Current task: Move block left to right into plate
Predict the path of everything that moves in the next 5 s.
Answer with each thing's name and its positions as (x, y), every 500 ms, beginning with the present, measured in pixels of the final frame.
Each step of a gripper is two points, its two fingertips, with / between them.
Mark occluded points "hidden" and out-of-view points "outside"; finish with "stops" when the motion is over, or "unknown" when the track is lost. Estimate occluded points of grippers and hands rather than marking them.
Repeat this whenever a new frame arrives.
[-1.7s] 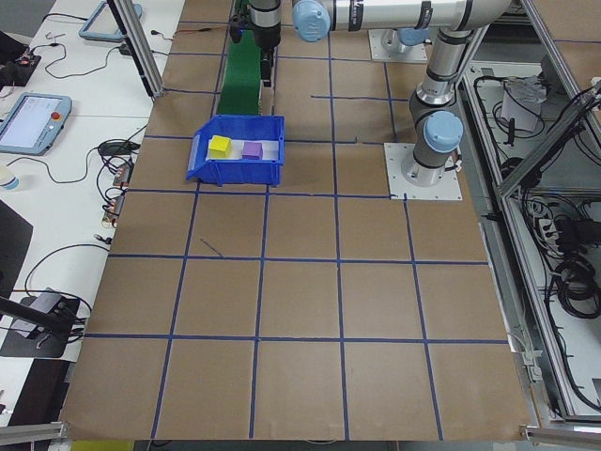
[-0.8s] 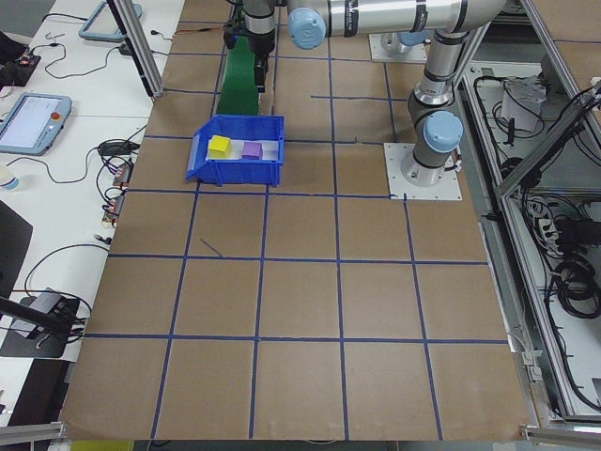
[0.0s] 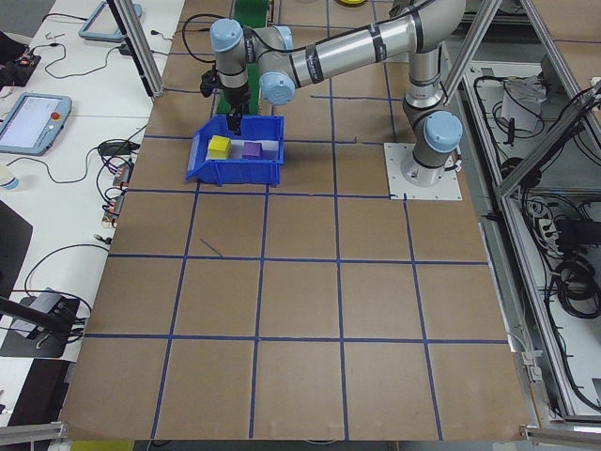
purple block: (252, 151) (252, 151) (251, 151) (251, 150) (246, 126) (241, 100) (239, 89) (241, 94) (242, 89) hidden hidden
robot's left gripper: (238, 134)/(246, 114) (246, 150)/(254, 131) (256, 156)/(261, 143) (250, 152)/(252, 147) (235, 114)/(237, 109) (243, 85)/(244, 80) (244, 96)/(245, 78) (238, 91)/(240, 73) (218, 96)/(224, 79) (211, 126)/(219, 108) (217, 148)/(224, 129)

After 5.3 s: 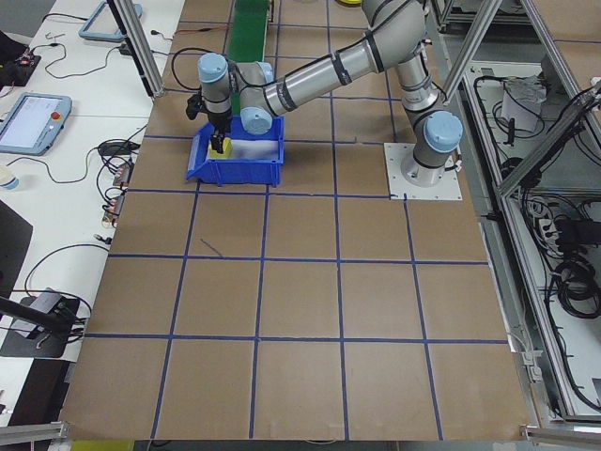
purple block: hidden hidden (245, 62) (246, 57) (247, 52) (248, 47) (248, 43) (249, 38) (249, 34) (250, 30) hidden
yellow block: (219, 147) (217, 147) (217, 134) (219, 99) (224, 81) (232, 90) (234, 90) (235, 87) (235, 81) (236, 75) (237, 69)
robot's left gripper: (221, 152)/(228, 134) (222, 153)/(226, 143) (213, 136)/(217, 127) (218, 83)/(222, 73) (228, 88)/(232, 73) (232, 94)/(237, 75) (230, 83)/(235, 66) (255, 81)/(258, 63) (272, 82)/(273, 64) stops
robot's right gripper: outside outside outside outside outside outside outside (246, 2)/outside (242, 5)/(245, 0) (243, 8)/(245, 4) (244, 12)/(246, 7)

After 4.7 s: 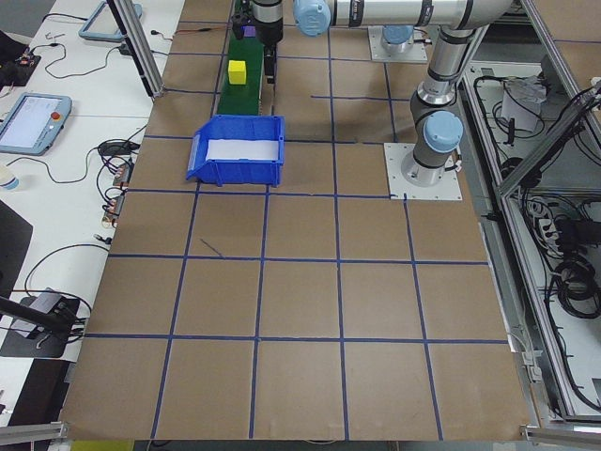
yellow block: (237, 72) (237, 67) (238, 61) (239, 56) (240, 51) (241, 47) (241, 44) (242, 39) (243, 35) (243, 31) (244, 27)
robot's right gripper: (244, 11)/(246, 6) (244, 13)/(247, 9) (246, 19)/(248, 16) (247, 16)/(248, 14) outside outside outside outside outside outside (247, 6)/(249, 1)

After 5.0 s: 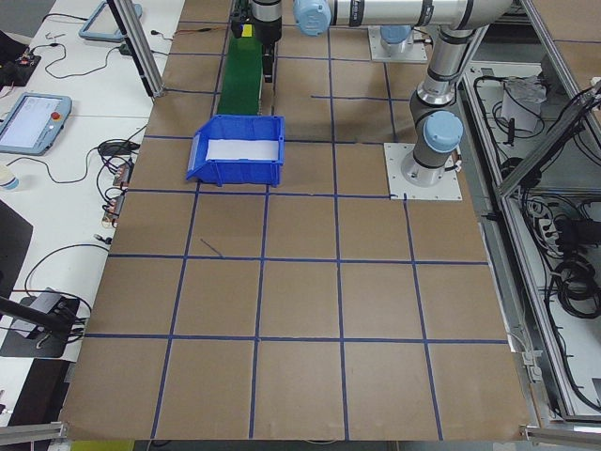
robot's right gripper: (247, 6)/(249, 1) (245, 16)/(247, 10) (245, 23)/(246, 20) (251, 5)/(250, 1) outside outside outside outside outside outside outside

